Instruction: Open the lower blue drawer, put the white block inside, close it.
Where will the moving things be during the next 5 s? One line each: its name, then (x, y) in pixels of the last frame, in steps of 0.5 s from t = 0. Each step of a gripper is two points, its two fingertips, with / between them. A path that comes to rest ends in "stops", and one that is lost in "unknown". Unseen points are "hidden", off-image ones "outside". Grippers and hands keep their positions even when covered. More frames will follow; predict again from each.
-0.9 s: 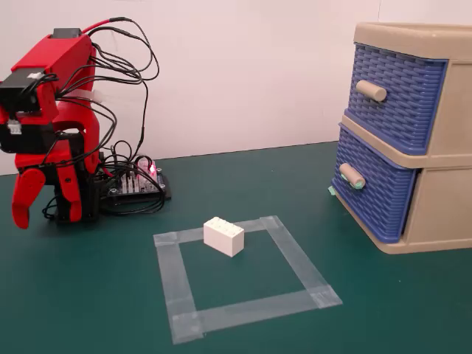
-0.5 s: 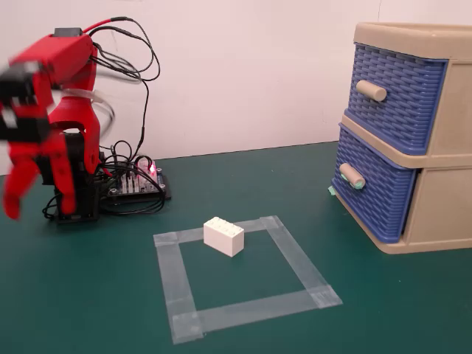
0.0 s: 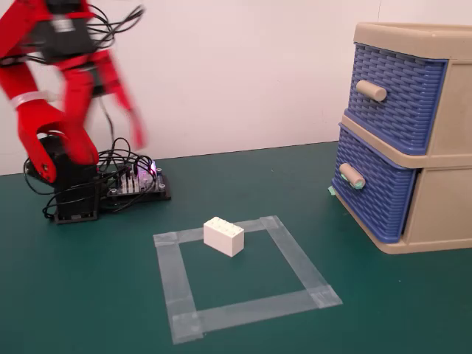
white block: (223, 237) (223, 237) (223, 237) (223, 237) (223, 237) (223, 237) (223, 237) (225, 236) (240, 206) (272, 134) hidden
blue drawer with green-marked handle: (420, 178) (420, 178) (420, 178) (401, 179) (367, 182) (337, 185) stops
red robot gripper: (87, 164)/(140, 146) (268, 201)/(296, 168) (335, 196)/(346, 159) (326, 190)/(335, 164) (284, 188)/(297, 167) (228, 192)/(250, 168) (200, 211)/(232, 192) (211, 243)/(241, 224) (238, 224)/(260, 205) (270, 150)/(290, 129) (267, 134)/(292, 113)

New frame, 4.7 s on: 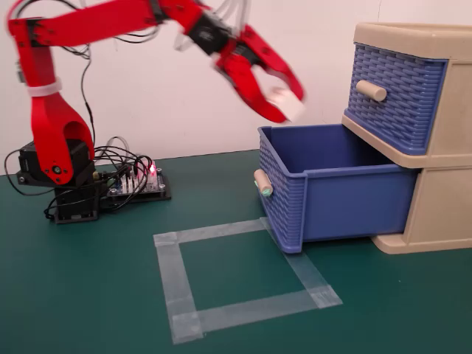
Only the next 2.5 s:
blue drawer with green-marked handle: (337, 185) (337, 185) (337, 185) (395, 180) (420, 178) (426, 177)
red robot gripper: (283, 121)/(302, 99) (256, 143)/(285, 122) (229, 166)/(268, 145) (268, 177)/(308, 156) (164, 134)/(216, 127) (53, 201)/(108, 197)

